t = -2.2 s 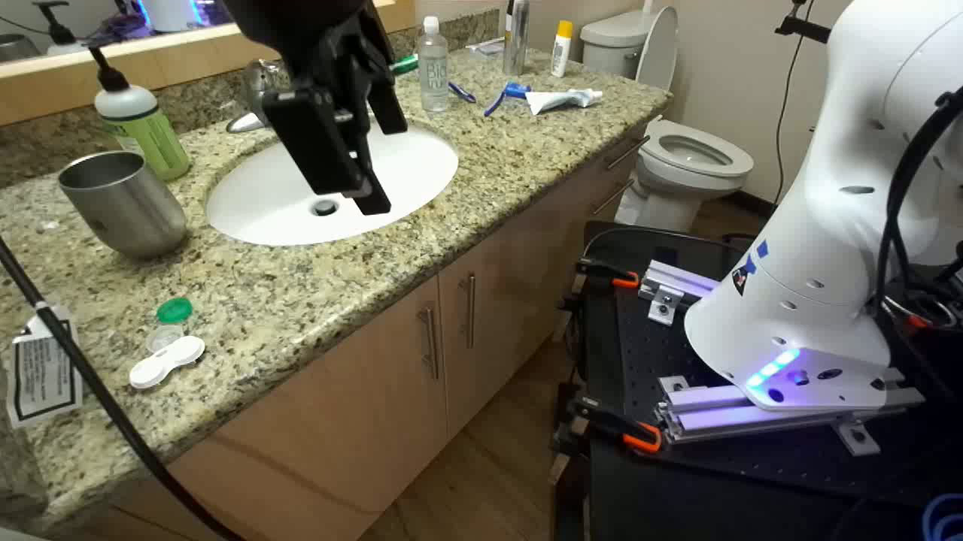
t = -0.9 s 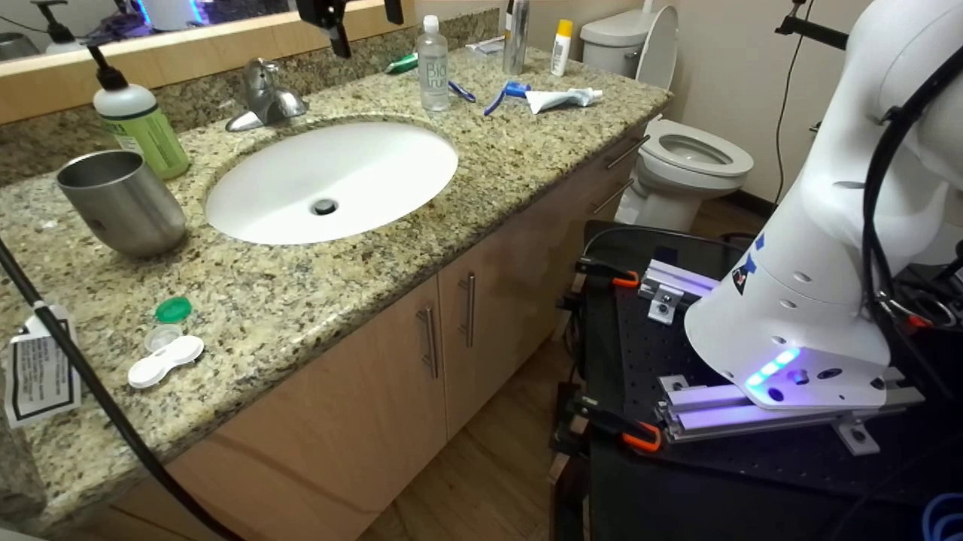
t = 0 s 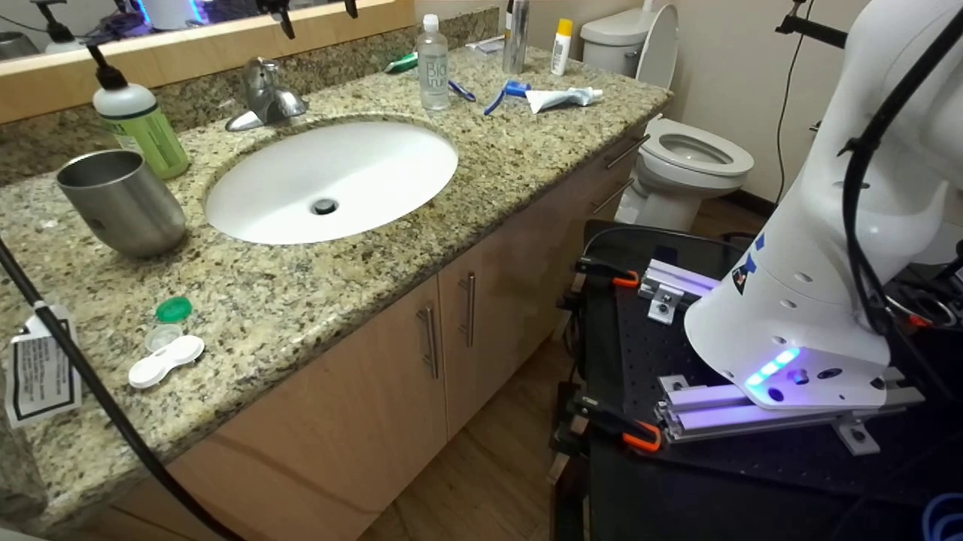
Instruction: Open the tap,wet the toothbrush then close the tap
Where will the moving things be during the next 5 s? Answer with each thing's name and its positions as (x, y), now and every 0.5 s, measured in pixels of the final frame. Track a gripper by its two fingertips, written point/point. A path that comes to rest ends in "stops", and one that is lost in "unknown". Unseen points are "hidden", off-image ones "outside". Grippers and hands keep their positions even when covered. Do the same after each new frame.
gripper: (347, 13)/(291, 33) (342, 6)/(289, 21) (311, 13)/(256, 27) (309, 16)/(254, 29) (299, 43)/(247, 62) (303, 53)/(251, 70) (300, 56)/(258, 71) (281, 65)/(265, 70) (279, 46)/(262, 50) (272, 17)/(249, 20) outside

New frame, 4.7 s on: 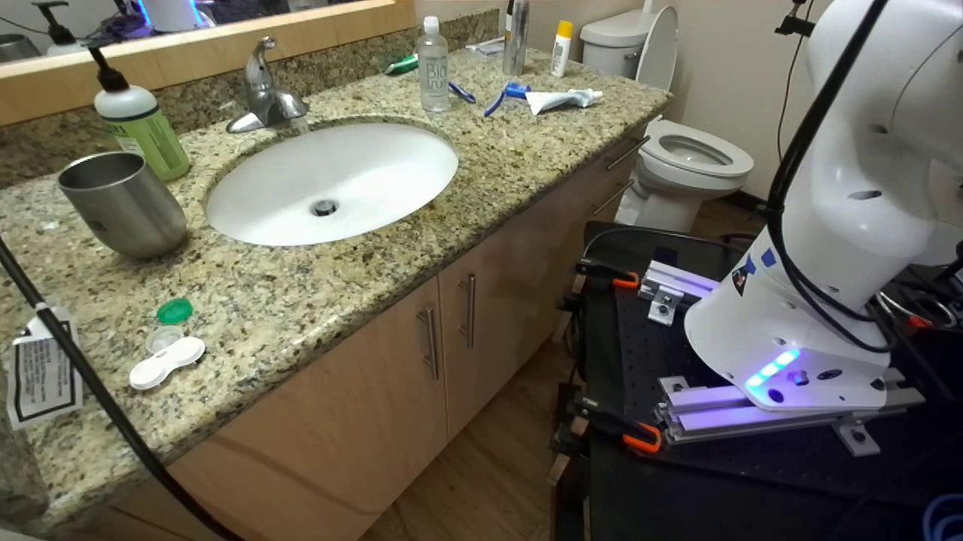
gripper: outside outside outside outside outside outside outside (487, 41)/(441, 33) (496, 61)/(451, 54) (510, 98)/(468, 96) (520, 110)/(480, 110)

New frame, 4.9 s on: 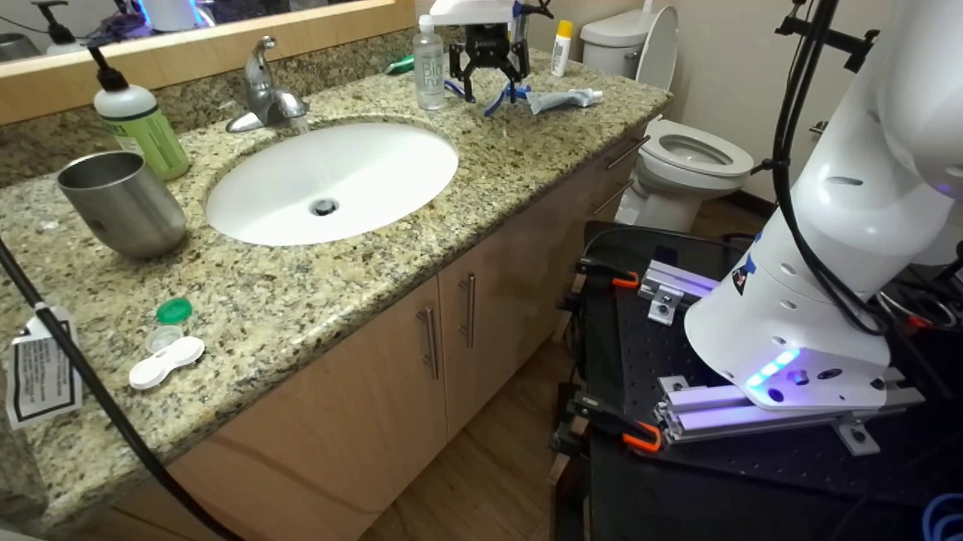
blue toothbrush: (500, 99) (500, 99) (500, 99) (496, 98) (487, 95) (448, 85) (426, 95) (404, 105) (372, 114) (359, 117) (343, 123)
gripper: (513, 102)/(472, 101) (526, 111)/(487, 111) (515, 112)/(486, 111) (496, 113)/(488, 112) (490, 112)/(486, 111) (452, 101)/(447, 101) (471, 93)/(466, 93) (453, 94)/(448, 96) (402, 109)/(398, 111) (390, 110)/(386, 113) (377, 119)/(373, 122)

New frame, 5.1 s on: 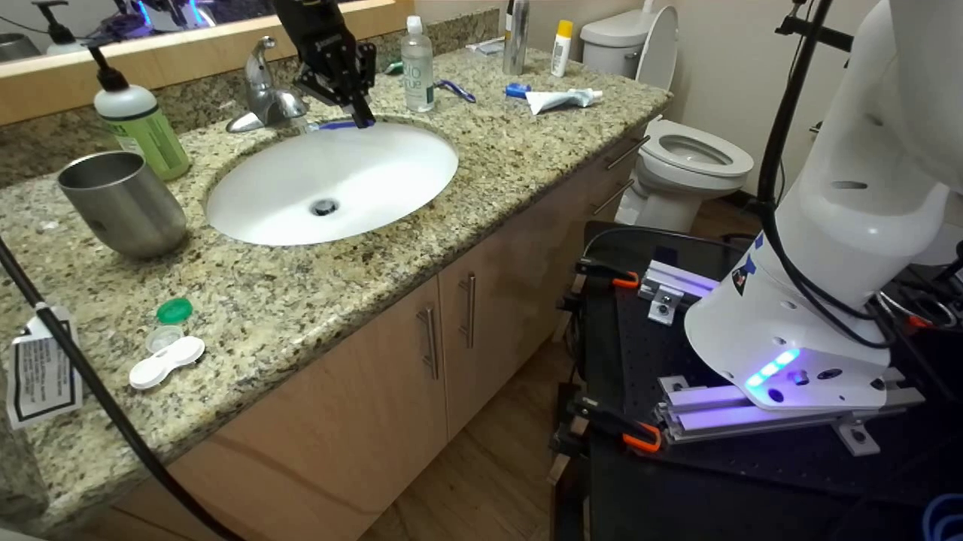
blue toothbrush: (337, 125) (326, 128) (325, 126) (325, 126) (325, 126) (351, 147) (380, 155) (413, 147) (451, 145) (482, 136) (506, 117)
gripper: (370, 123)/(366, 126) (359, 126)/(355, 129) (358, 126)/(354, 128) (358, 126)/(354, 128) (358, 126)/(354, 128) (384, 152)/(380, 154) (412, 159)/(409, 163) (426, 159)/(422, 162) (457, 164)/(452, 166) (498, 166)/(494, 167) (526, 145)/(520, 143)

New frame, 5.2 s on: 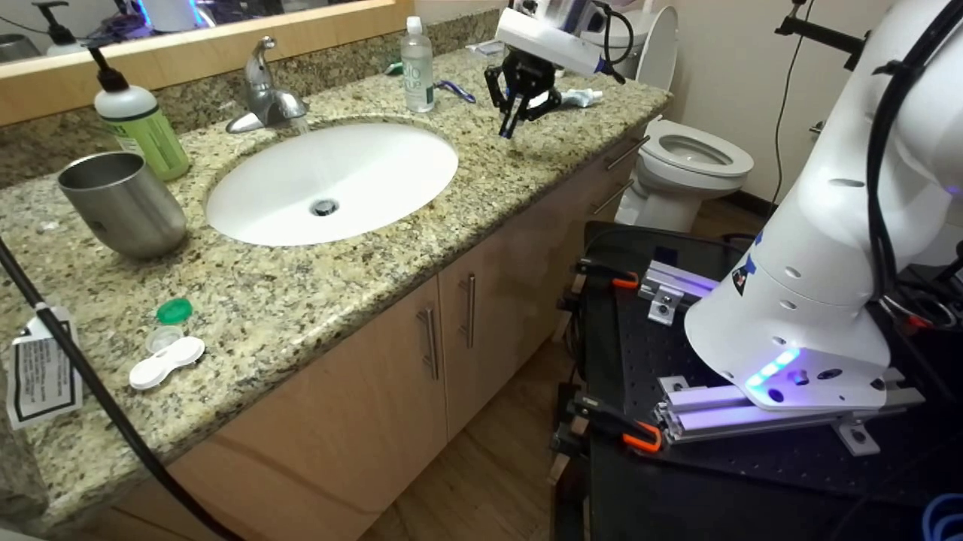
blue toothbrush: (516, 110) (483, 141) stops
gripper: (508, 135)/(504, 133) (496, 150)/(472, 142) (500, 137)/(451, 126) (468, 136)/(418, 134) (446, 88)/(397, 85) (374, 41)/(317, 41) (353, 18)/(293, 7) outside (311, 26)/(248, 5) (294, 22)/outside (272, 1)/outside

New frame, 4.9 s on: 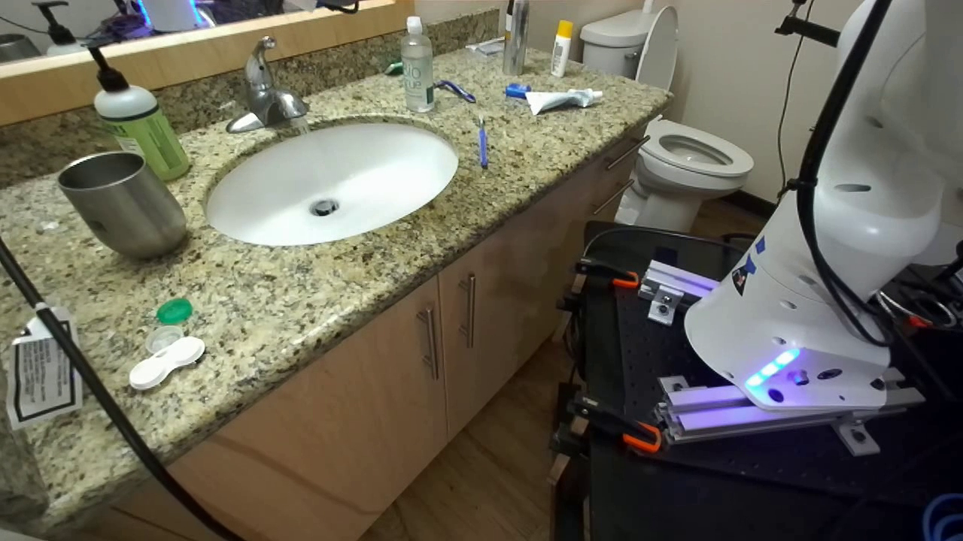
gripper: (273, 0)/outside (252, 12)/outside (248, 18)/outside (256, 21)/outside (270, 21)/outside (252, 44)/(185, 8) outside outside (267, 29)/outside (260, 36)/outside (276, 39)/outside

